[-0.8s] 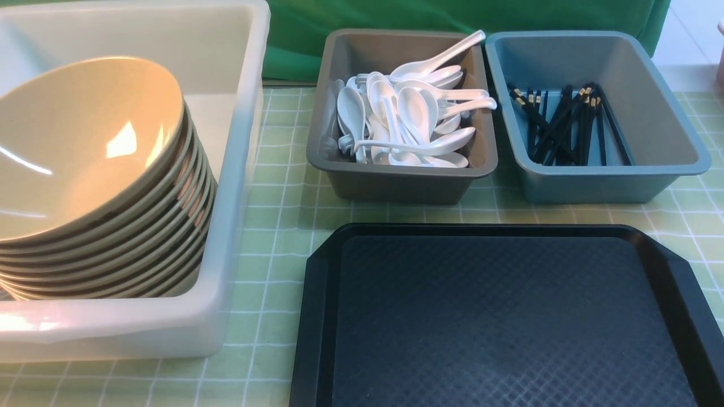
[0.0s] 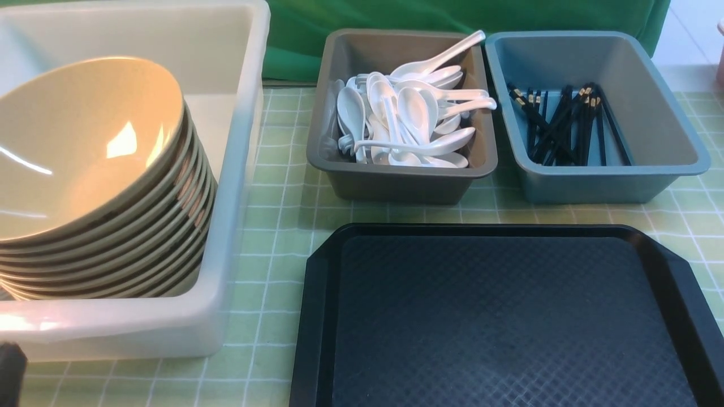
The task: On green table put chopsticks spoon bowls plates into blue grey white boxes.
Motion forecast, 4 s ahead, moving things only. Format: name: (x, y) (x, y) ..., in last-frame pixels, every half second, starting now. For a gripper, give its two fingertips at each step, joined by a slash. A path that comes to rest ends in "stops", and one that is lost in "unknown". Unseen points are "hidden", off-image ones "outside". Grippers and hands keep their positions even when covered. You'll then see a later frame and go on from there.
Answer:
robot's left gripper: (12, 346)/(12, 346) (59, 371)/(59, 371) stops

